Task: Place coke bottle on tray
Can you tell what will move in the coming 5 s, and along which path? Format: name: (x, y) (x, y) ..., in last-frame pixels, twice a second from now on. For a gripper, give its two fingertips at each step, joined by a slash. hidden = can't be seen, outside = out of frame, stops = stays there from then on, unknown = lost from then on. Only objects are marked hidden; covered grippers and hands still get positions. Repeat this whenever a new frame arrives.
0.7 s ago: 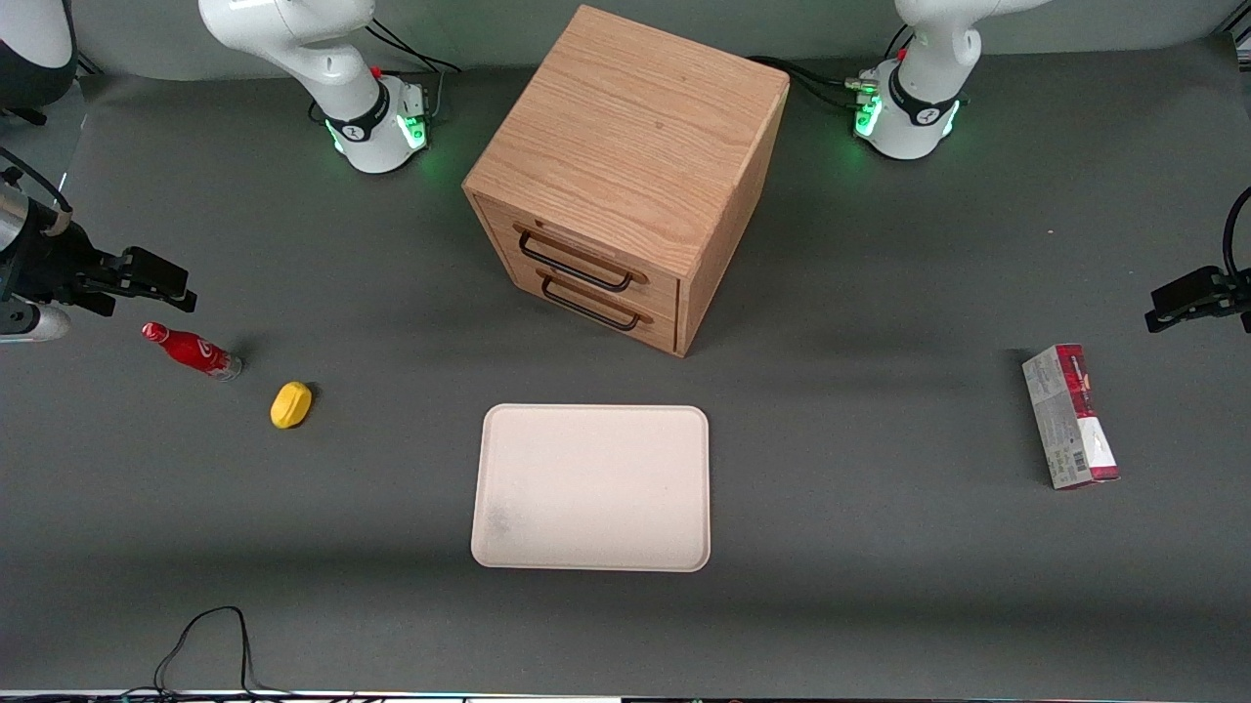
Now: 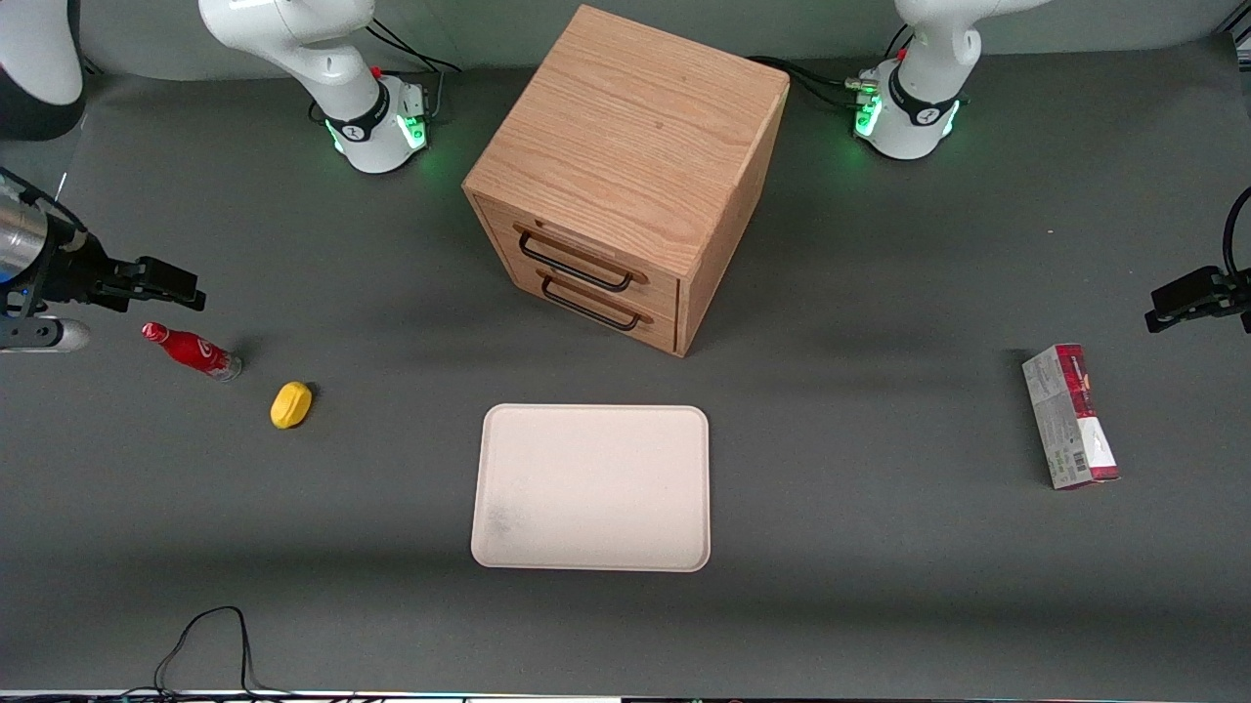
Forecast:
red coke bottle: (194, 351) (194, 351) (194, 351) (194, 351) (194, 351) (194, 351) (190, 354) (174, 362) (158, 371) (246, 396) (334, 424)
gripper: (131, 306)/(201, 304) (79, 333)/(141, 331) (103, 340)/(160, 335) (127, 336)/(181, 332) (134, 339)/(186, 334) (141, 344)/(191, 339) (162, 346)/(181, 344) (164, 348)/(182, 346) (108, 364)/(128, 363) (122, 389)/(147, 390) (288, 412)/(313, 417)

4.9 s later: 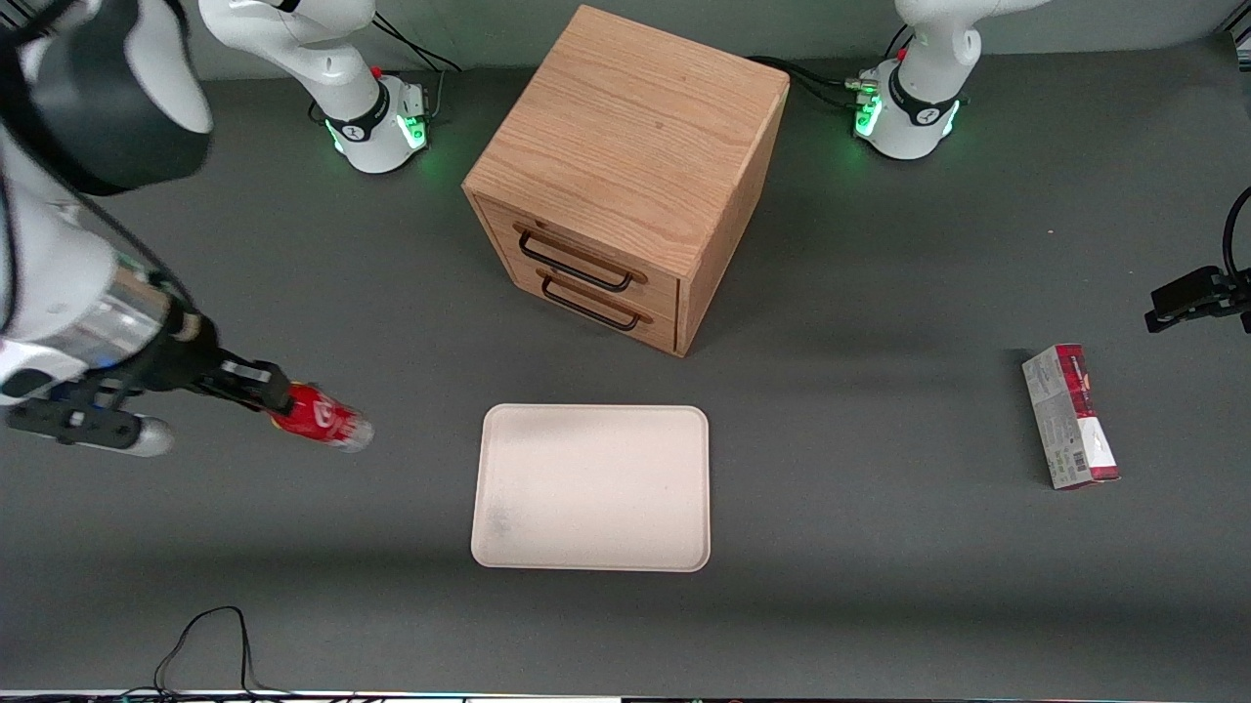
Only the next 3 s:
red coke bottle: (319, 416) (404, 464) (487, 510) (498, 514) stops
gripper: (258, 404)/(283, 408) (424, 471)/(448, 476) (458, 499)/(480, 503) (470, 504)/(491, 507) (456, 505)/(503, 513) (364, 487)/(430, 495) (205, 385)/(279, 385)

